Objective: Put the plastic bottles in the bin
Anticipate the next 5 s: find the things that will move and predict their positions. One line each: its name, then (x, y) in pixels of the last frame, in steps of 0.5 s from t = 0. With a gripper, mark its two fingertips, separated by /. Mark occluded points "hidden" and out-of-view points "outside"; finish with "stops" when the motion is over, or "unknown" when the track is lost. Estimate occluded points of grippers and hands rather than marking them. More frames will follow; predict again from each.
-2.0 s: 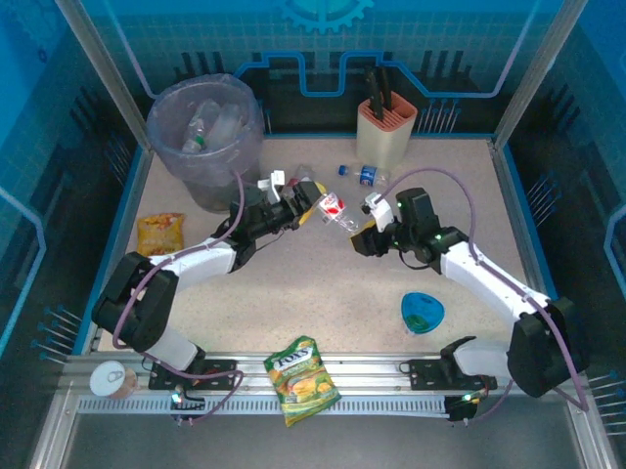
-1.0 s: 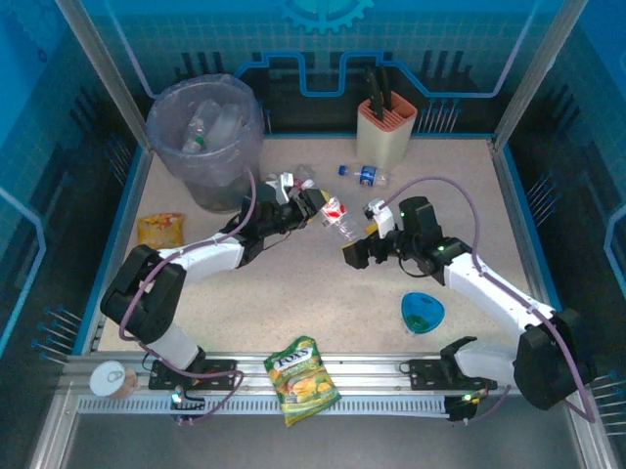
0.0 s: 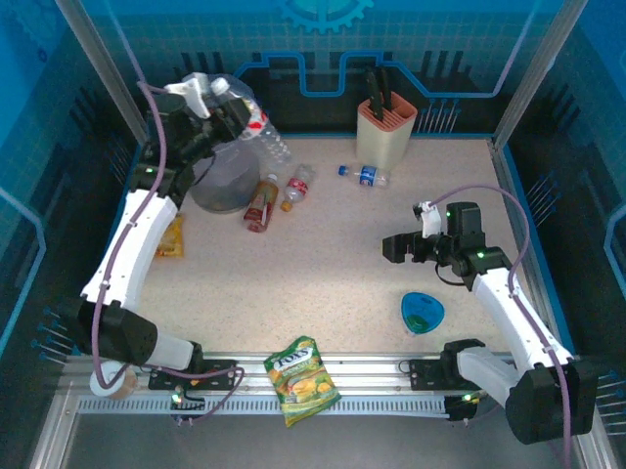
clear bottle with white cap and red-white label: (254, 123) (192, 98) (189, 97) (194, 111) (201, 117) (205, 120) stops
robot's left gripper: (232, 111)/(246, 105) (165, 86)/(180, 78) (166, 74)/(182, 70) (191, 112)/(207, 114) (195, 116)/(215, 118) (195, 125)/(228, 127) (197, 103)/(226, 102) (217, 106)/(239, 104) (211, 109)/(242, 106) (219, 158)/(251, 154) (251, 234)/(273, 221)
robot's right gripper: (384, 243)/(410, 238) (384, 246)/(412, 240) (385, 248)/(412, 242) (380, 248)/(407, 245) (372, 248)/(399, 244) (365, 244)/(392, 239) (363, 244)/(390, 238) (362, 238)/(389, 231) (366, 193)/(394, 177) (373, 191)/(392, 168) (377, 191)/(388, 171)

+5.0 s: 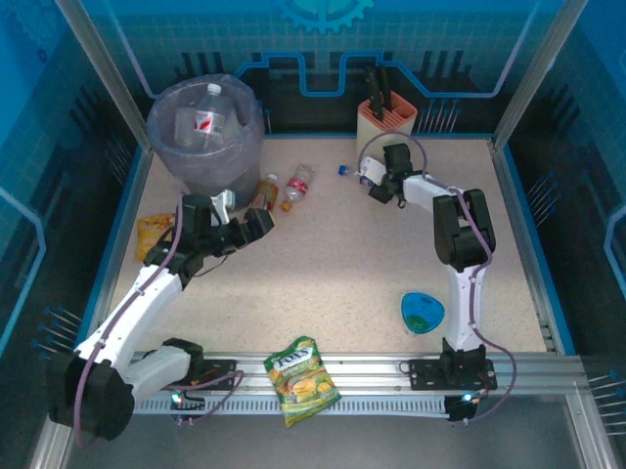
small Pepsi bottle with blue cap: (364, 175) (364, 176) (361, 163) (342, 179) (331, 199) (328, 199) (317, 180) (254, 109) (199, 87) (216, 112) (228, 127)
robot's left gripper: (251, 234)/(273, 221) (257, 229)/(276, 214) (272, 210)/(287, 194) (309, 185)/(325, 171) (316, 194)/(332, 182) (319, 195)/(330, 187) (319, 181)/(331, 174) (232, 96)/(247, 89) (180, 66)/(200, 61) (206, 107)/(224, 104) (207, 115)/(237, 112)
robot's right gripper: (377, 191)/(389, 171) (379, 189)/(387, 174) (377, 181)/(389, 167) (349, 207)/(363, 195) (336, 223)/(351, 212) (334, 225)/(352, 211) (344, 219)/(375, 199) (356, 230)/(387, 212) (357, 241)/(388, 224) (361, 250)/(391, 233) (355, 255)/(385, 237)

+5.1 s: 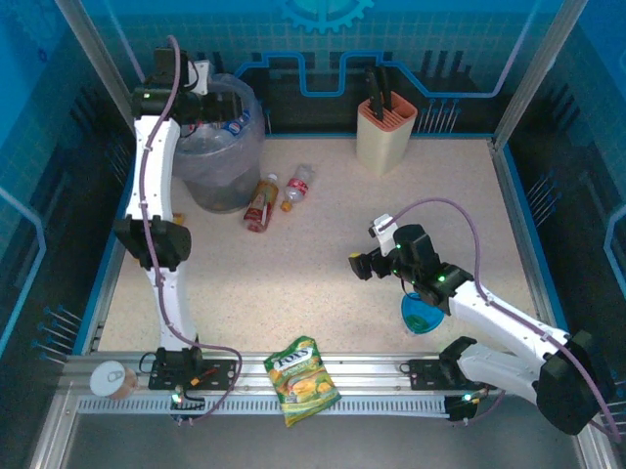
small cola bottle with yellow cap: (297, 187) (297, 187) (297, 187) (297, 187) (297, 187) (300, 178) (306, 157) (226, 118) (179, 118) (174, 127) (171, 127)
robot's left gripper: (205, 113)/(236, 109) (220, 114)/(253, 116) (284, 153)/(315, 168) (294, 179)/(323, 192) (287, 173)/(311, 182) (292, 180)/(308, 186) (298, 150)/(317, 157) (184, 96)/(206, 94) (166, 111)/(188, 106) (157, 110)/(190, 104) (209, 137)/(241, 141)
robot's right gripper: (355, 255)/(385, 237) (356, 249)/(386, 233) (362, 241)/(394, 233) (376, 244)/(409, 240) (376, 249)/(408, 245) (376, 249)/(408, 245) (372, 248)/(404, 242) (367, 246)/(398, 241) stops

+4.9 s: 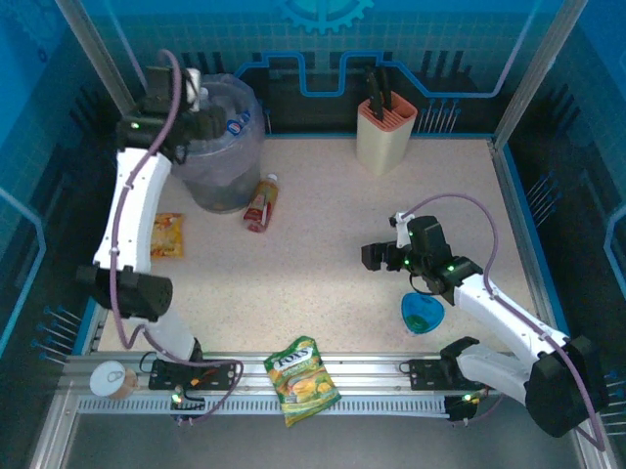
tea bottle with red and gold label: (261, 203) (261, 203) (261, 203) (262, 204) (264, 189) (262, 152) (217, 124) (190, 116) (197, 118) (212, 116) (213, 116)
robot's left gripper: (183, 120)/(215, 120) (258, 180)/(288, 193) (253, 200)/(282, 214) (251, 197)/(275, 209) (260, 204)/(276, 211) (264, 166)/(283, 171) (160, 109)/(180, 104) (178, 124)/(195, 118) (184, 127)/(201, 121) (192, 128)/(224, 126) (170, 106)/(209, 104)

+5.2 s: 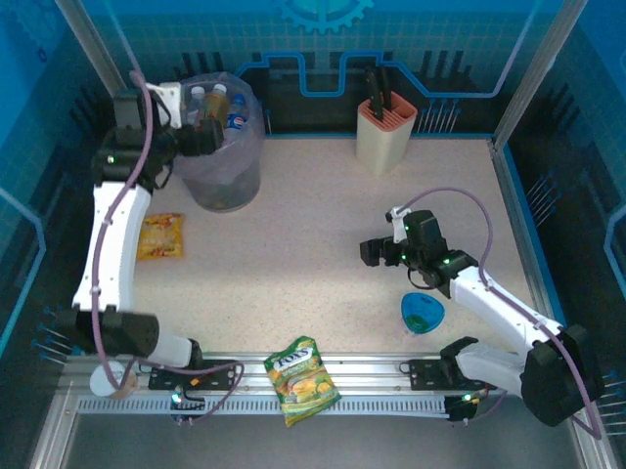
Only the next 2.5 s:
robot's left gripper: (176, 129)/(215, 129) (204, 210)/(241, 213) (201, 217)/(236, 217) stops
robot's right gripper: (365, 246)/(397, 239) (396, 228)/(430, 224) (406, 230)/(439, 227) (412, 215)/(446, 213) (408, 220)/(441, 218) (408, 219)/(441, 216)

